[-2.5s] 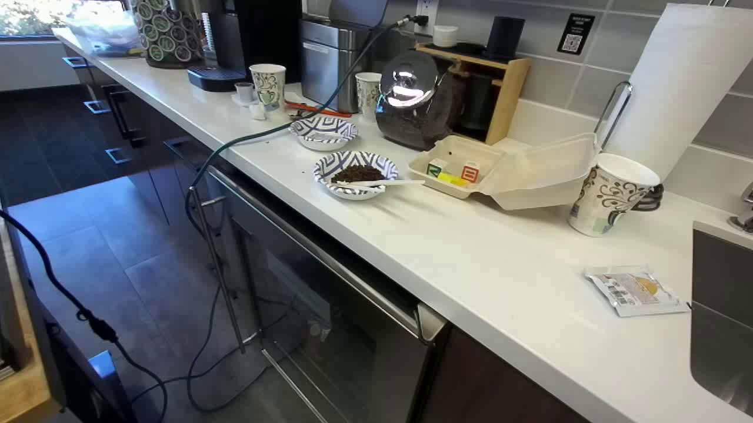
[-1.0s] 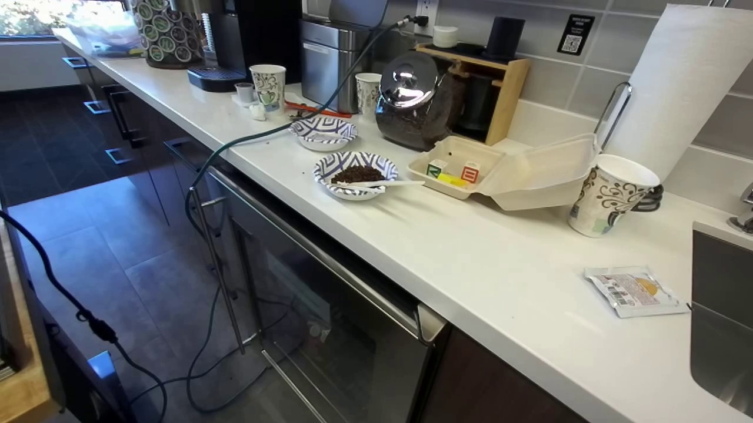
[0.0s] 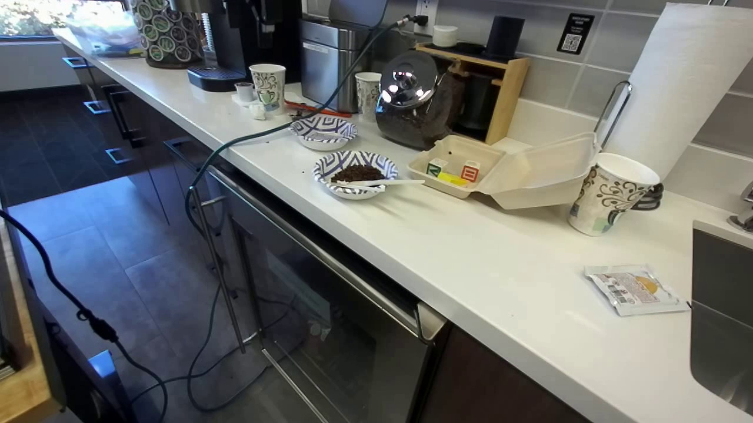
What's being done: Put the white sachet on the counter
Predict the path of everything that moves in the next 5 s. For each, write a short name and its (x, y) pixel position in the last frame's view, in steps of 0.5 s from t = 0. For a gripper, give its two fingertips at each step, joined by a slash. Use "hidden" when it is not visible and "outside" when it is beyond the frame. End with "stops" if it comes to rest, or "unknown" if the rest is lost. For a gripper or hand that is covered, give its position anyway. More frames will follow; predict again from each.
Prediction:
gripper: (265, 47)/(236, 30) (295, 84)/(276, 71) (315, 110)/(303, 98) (318, 115)/(306, 102) (334, 136)/(321, 121) (341, 146)/(328, 131) (338, 145)/(330, 135) (336, 140)/(335, 139) (338, 134)/(338, 134) (335, 121)/(334, 119) (333, 132)/(321, 122)

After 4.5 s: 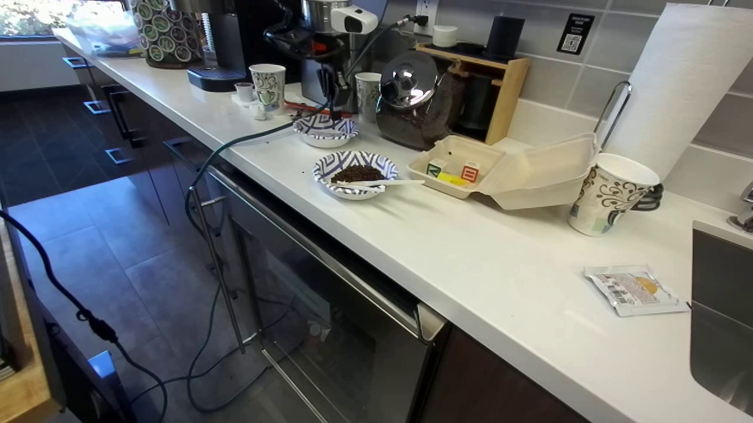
white sachet: (326, 133) (326, 133) (329, 132) (333, 131) (337, 130) (338, 128) (330, 109) (332, 104) (344, 115) (354, 126) (361, 137)
gripper: (337, 120)/(335, 119) (332, 131)/(321, 122) (342, 138)/(326, 124) (349, 141)/(335, 130) (347, 136)/(341, 132) (347, 132)/(346, 132) (341, 109)/(340, 108) (331, 104)/(330, 103) (338, 121)/(338, 120) (369, 123)/(369, 122) (381, 131)/(382, 123)

